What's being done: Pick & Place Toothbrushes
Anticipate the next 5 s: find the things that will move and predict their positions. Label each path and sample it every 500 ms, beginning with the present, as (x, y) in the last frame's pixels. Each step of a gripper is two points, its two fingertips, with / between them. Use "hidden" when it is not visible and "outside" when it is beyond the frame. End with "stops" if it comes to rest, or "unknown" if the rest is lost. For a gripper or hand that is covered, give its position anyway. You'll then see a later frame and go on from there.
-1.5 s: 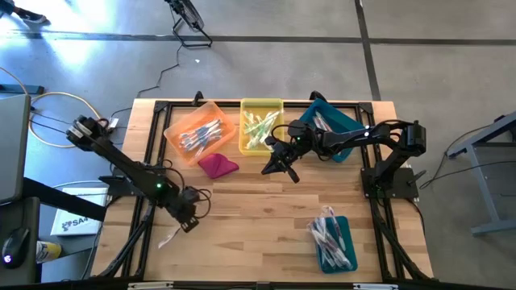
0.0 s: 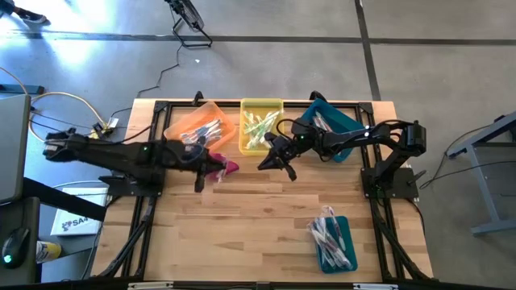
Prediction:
wrapped toothbrush: (222, 170) (232, 161) (242, 152) (244, 151) (246, 151) (246, 151) (246, 151) (247, 150) (254, 145) (278, 143) (299, 183)
robot's left gripper: (226, 167)/(226, 167) (240, 151)/(240, 152) (243, 149)/(243, 150) (243, 149)/(243, 149) (245, 148)/(245, 149) (247, 149)/(247, 150) (247, 150)/(247, 151) (247, 145)/(246, 153) (241, 144)/(240, 154) (226, 145)/(225, 155) (225, 148)/(224, 158)
robot's right gripper: (259, 169)/(259, 169) (254, 159)/(254, 159) (251, 155)/(251, 153) (249, 157)/(250, 145) (242, 158)/(243, 147) (242, 155)/(242, 150) (242, 154)/(242, 153) (242, 155)/(242, 154) (250, 145)/(250, 144) (279, 135)/(279, 134) (301, 170)/(302, 169)

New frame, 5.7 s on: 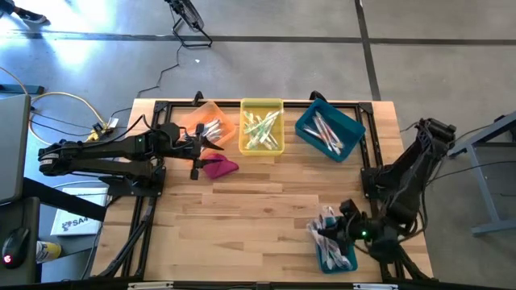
robot's left gripper: (224, 150)/(223, 160) (224, 150)/(223, 160) (224, 150)/(223, 160) (224, 150)/(223, 160) (224, 150)/(223, 159) (224, 152)/(223, 157) (223, 144)/(223, 144) (217, 133)/(217, 133) (212, 130)/(212, 130) (209, 138)/(209, 138) (208, 137)/(208, 137)
robot's right gripper: (318, 231)/(318, 230) (320, 237)/(321, 236) (320, 236)/(320, 235) (322, 241)/(326, 235) (321, 216)/(322, 212) (298, 188)/(298, 188) (286, 164)/(286, 164) (285, 155)/(285, 155) (296, 141)/(296, 141) (311, 137)/(311, 137) (332, 134)/(332, 134)

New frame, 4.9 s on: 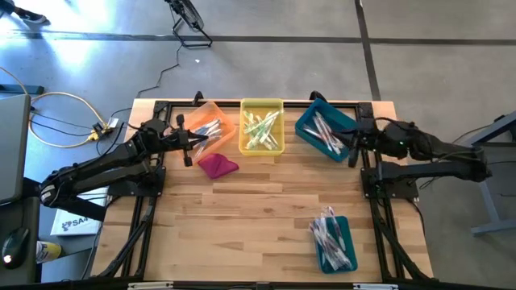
robot's left gripper: (208, 137)/(208, 137) (208, 136)/(208, 136) (209, 135)/(209, 135) (209, 138)/(209, 138) (209, 138)/(209, 138) (209, 139)/(209, 139) (209, 138)/(209, 138) (211, 149)/(211, 149) (200, 159)/(200, 159) (185, 169)/(185, 169) (195, 184)/(195, 184)
robot's right gripper: (329, 132)/(329, 132) (342, 139)/(342, 139) (345, 144)/(345, 143) (327, 155)/(327, 155) (324, 162)/(324, 162) stops

